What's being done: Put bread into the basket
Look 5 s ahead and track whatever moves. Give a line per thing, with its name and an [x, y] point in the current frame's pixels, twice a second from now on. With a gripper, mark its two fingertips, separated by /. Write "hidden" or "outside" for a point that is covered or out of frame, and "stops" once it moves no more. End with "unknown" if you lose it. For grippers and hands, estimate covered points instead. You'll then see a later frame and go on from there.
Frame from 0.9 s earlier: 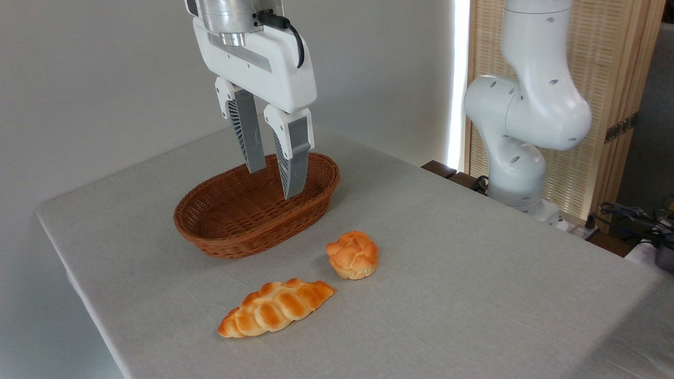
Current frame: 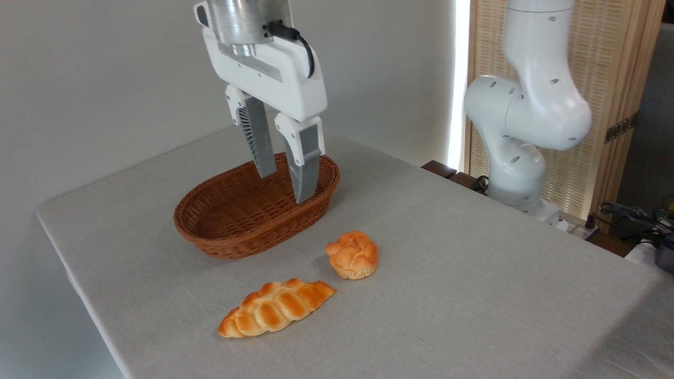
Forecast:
round bread roll: [353, 255] [353, 255] [353, 255] [353, 255] [353, 255] [353, 255] [352, 256] [332, 242] [281, 207] [235, 208] [223, 212]
robot gripper: [269, 175]/[305, 200] [307, 202]/[337, 230] [337, 227]/[364, 252] [339, 231]/[367, 256] [338, 232]/[366, 258] [339, 237]/[365, 263] [341, 242]/[363, 263] [323, 230]/[340, 245] [273, 193]/[289, 206] [226, 198]/[240, 210] [216, 201]/[230, 213]

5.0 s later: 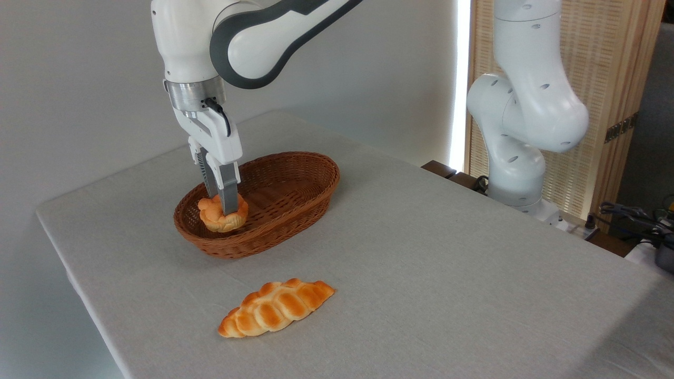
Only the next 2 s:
robot gripper: [216, 201]/[230, 213] [209, 195]/[230, 212] [202, 189]/[231, 211] [237, 178]/[271, 201] [258, 171]/[295, 195]

